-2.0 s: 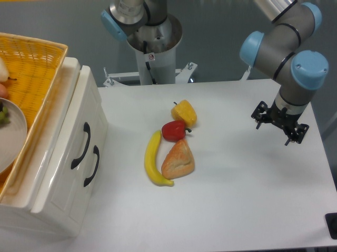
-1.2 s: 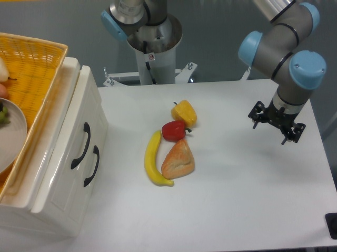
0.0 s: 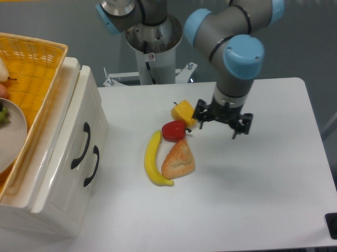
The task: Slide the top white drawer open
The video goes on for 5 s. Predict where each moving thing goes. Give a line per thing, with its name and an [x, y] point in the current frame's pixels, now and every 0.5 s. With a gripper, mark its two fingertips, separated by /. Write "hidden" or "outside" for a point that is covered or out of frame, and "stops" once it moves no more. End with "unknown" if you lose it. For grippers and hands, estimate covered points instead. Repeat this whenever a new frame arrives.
gripper: [231, 135]/[201, 126] [192, 143]/[161, 136] [163, 148]/[132, 141] [140, 151]/[109, 142] [124, 152]/[92, 141] [120, 154]/[90, 143] [117, 154]/[88, 143] [113, 155]/[84, 144] [112, 155]/[85, 145] [106, 153]/[82, 144] [104, 153]/[83, 145]

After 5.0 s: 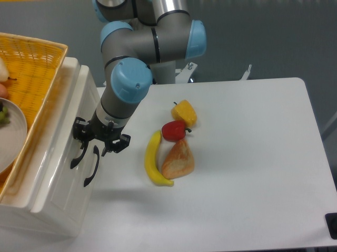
top white drawer: [33, 142] [33, 142] [34, 142] [35, 142] [36, 142] [37, 143] [40, 143] [43, 144] [55, 145] [66, 147] [76, 148]
gripper: [104, 153]/[83, 145] [101, 153]/[84, 147] [99, 152]/[84, 147] [96, 152]/[85, 148] [95, 151]/[86, 148] [94, 151]/[88, 149] [95, 151]/[90, 150] [99, 152]/[94, 150] [112, 153]/[107, 152] [123, 155]/[118, 154] [134, 156]/[129, 155]

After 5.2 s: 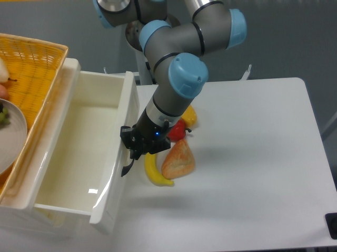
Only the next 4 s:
top white drawer: [79, 148] [89, 149] [98, 149] [102, 150] [99, 148] stops
gripper: [136, 157]/[132, 156] [146, 157]/[142, 156] [156, 157]/[151, 156] [163, 158]/[154, 156] [171, 158]/[148, 154] [181, 157]/[157, 153] [216, 153]/[186, 148] [242, 154]/[212, 148] [258, 152]/[232, 137]

